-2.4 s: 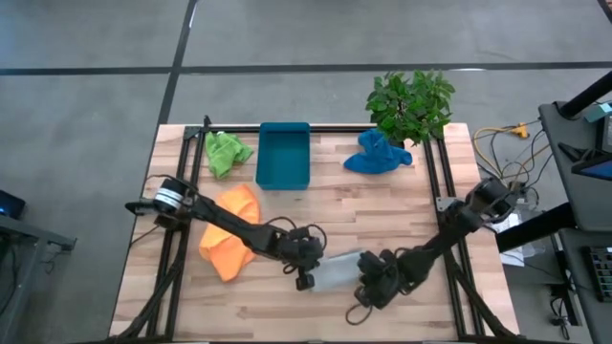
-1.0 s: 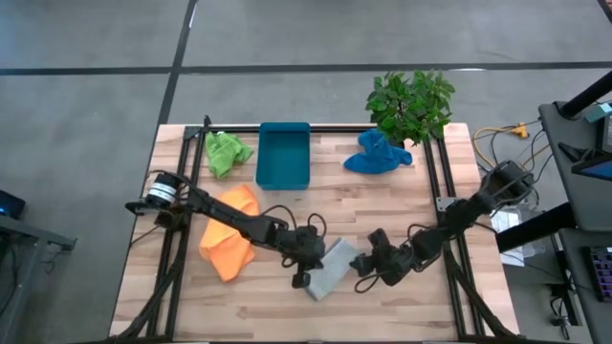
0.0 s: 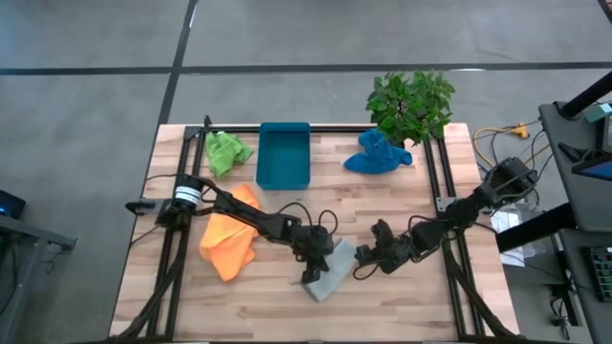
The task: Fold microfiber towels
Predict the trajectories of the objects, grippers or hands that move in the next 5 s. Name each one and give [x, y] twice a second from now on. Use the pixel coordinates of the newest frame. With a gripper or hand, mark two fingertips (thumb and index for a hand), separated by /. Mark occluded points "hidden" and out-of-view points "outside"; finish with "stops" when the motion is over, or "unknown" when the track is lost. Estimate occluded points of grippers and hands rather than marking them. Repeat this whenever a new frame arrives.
gray microfiber towel: [329, 269] [329, 269] [329, 269] [327, 268] [321, 263] [315, 259] [315, 263] [315, 266] stops
robot's left gripper: [321, 271]/[321, 271] [321, 271]/[321, 271] [321, 271]/[321, 271] [325, 268]/[325, 268] [319, 231]/[319, 231] [295, 214]/[295, 214] [301, 237]/[299, 243] [307, 256]/[300, 266] [307, 263]/[299, 273] [308, 259]/[302, 269] [314, 253]/[309, 264]
robot's right gripper: [355, 256]/[366, 254] [345, 258]/[355, 257] [343, 257]/[349, 256] [347, 255]/[347, 255] [339, 252]/[339, 252] [316, 250]/[316, 250] [319, 262]/[319, 262] [322, 263]/[322, 262] [317, 244]/[317, 243] [322, 243]/[322, 243] [319, 252]/[319, 251]

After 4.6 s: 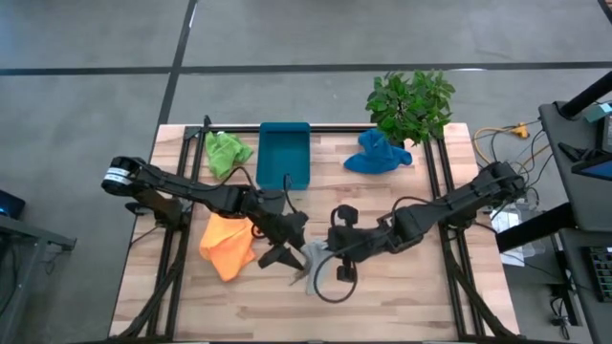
gray microfiber towel: [315, 267] [311, 268] [318, 261] [317, 263] [321, 261] [322, 259] [322, 256] [322, 255] [321, 256] [321, 256] [313, 246]
robot's left gripper: [310, 258]/[304, 268] [314, 253]/[308, 264] [311, 251]/[307, 262] [314, 252]/[310, 262] [314, 252]/[310, 262] [315, 251]/[311, 262] [315, 249]/[310, 262] [315, 239]/[312, 254] [314, 249]/[309, 264] [320, 246]/[317, 257] [312, 246]/[312, 246]

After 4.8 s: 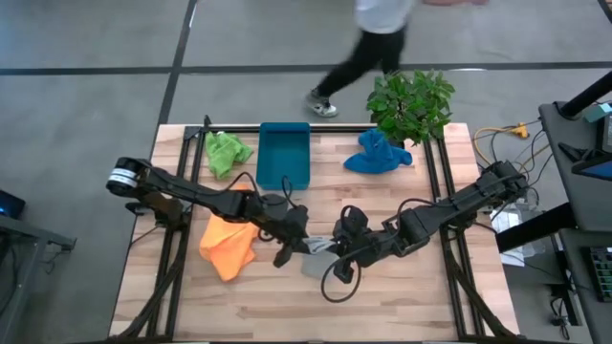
gray microfiber towel: [319, 257] [304, 230] [289, 183] [287, 159] [296, 156] [295, 149] [295, 148] [295, 150] stops
human hand: outside outside outside outside outside outside outside outside outside [256, 331]/[244, 323] [254, 320]/[244, 310]
robot's left gripper: [316, 251]/[316, 252] [300, 227]/[300, 227] [281, 169]/[281, 169] [288, 155]/[288, 155] [294, 145]/[294, 145] [290, 141]/[290, 141] [287, 126]/[291, 133] [290, 131]/[290, 133] [293, 157]/[293, 157] [290, 139]/[290, 139] [284, 134]/[284, 134]
robot's right gripper: [324, 246]/[324, 245] [329, 246]/[332, 234] [334, 260]/[336, 247] [327, 242]/[332, 230] [324, 227]/[330, 218] [321, 213]/[328, 205] stops

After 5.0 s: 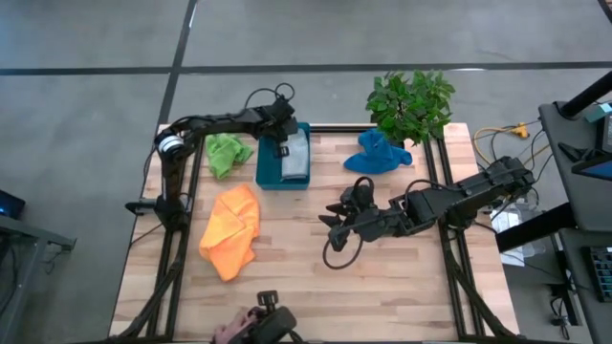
orange microfiber towel: [230, 231] [230, 231] [230, 231] [230, 231] [230, 231] [230, 231] [243, 229] [250, 227] [252, 226] [256, 224] [260, 217]
human hand: [254, 320]/[244, 310] [240, 332]/[234, 326] outside outside outside outside outside outside outside outside outside
robot's left gripper: [284, 134]/[284, 134] [276, 121]/[276, 121] [245, 140]/[245, 140] [244, 176]/[243, 185] [248, 176]/[245, 184] [244, 186]/[243, 186] [252, 183]/[252, 183] [266, 177]/[266, 177] [275, 181]/[275, 181] [271, 183]/[271, 183] [262, 177]/[262, 177]
robot's right gripper: [320, 216]/[326, 208] [320, 217]/[326, 208] [324, 209]/[328, 199] [330, 218]/[335, 207] [336, 235]/[340, 223] [339, 238]/[343, 227] [309, 220]/[313, 209] [279, 200]/[284, 189] [270, 192]/[278, 183] [273, 200]/[281, 193] [269, 221]/[273, 215]

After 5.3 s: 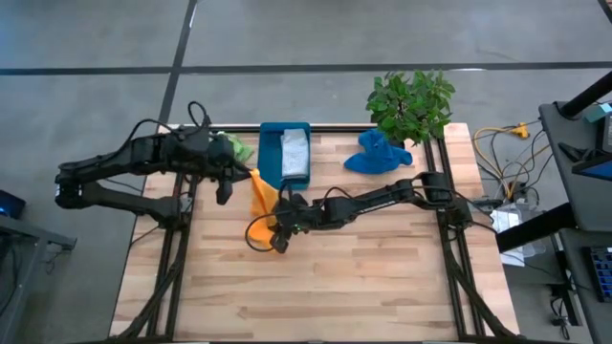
orange microfiber towel: [264, 214] [262, 209] [258, 205] [252, 198] [252, 192] [263, 191] [300, 211] [325, 266] [329, 301] [327, 280] [325, 260]
robot's left gripper: [254, 174]/[254, 174] [241, 167]/[241, 167] [235, 164]/[235, 164] [226, 156]/[226, 156] [224, 149]/[224, 149] [224, 150]/[224, 150] [246, 183]/[246, 183] [257, 278]/[257, 278] [260, 268]/[260, 268] [264, 234]/[264, 234] [265, 218]/[265, 218]
robot's right gripper: [269, 227]/[272, 222] [270, 235]/[271, 231] [270, 236]/[270, 234] [270, 229]/[271, 228] [271, 223]/[271, 223] [305, 215]/[305, 215] [370, 213]/[370, 213] [389, 275]/[389, 275] [390, 257]/[390, 257] [379, 237]/[379, 237] [375, 219]/[375, 219]

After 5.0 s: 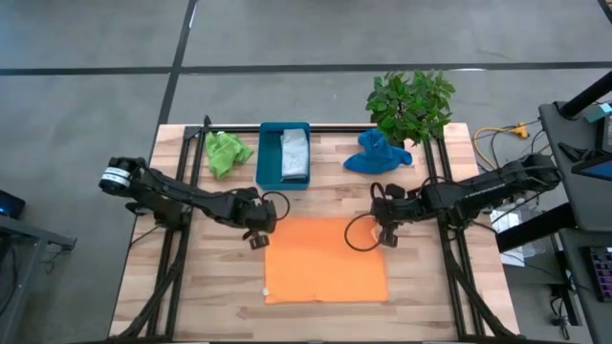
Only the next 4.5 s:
orange microfiber towel: [325, 260] [326, 258] [326, 260] [326, 266] [326, 269] [326, 272] stops
robot's left gripper: [265, 218]/[265, 218] [267, 214]/[267, 214] [269, 225]/[269, 225] [271, 246]/[271, 246] [270, 259]/[270, 259] [268, 273]/[268, 273] [268, 284]/[268, 284] [267, 284]/[267, 284] [267, 279]/[265, 286] [269, 272]/[268, 281]
robot's right gripper: [375, 219]/[375, 219] [380, 219]/[380, 219] [381, 228]/[381, 228] [379, 241]/[379, 241] [383, 263]/[383, 263] [384, 275]/[384, 275] [385, 285]/[385, 285] [384, 284]/[384, 284] [386, 291]/[385, 286] [381, 285]/[379, 276]

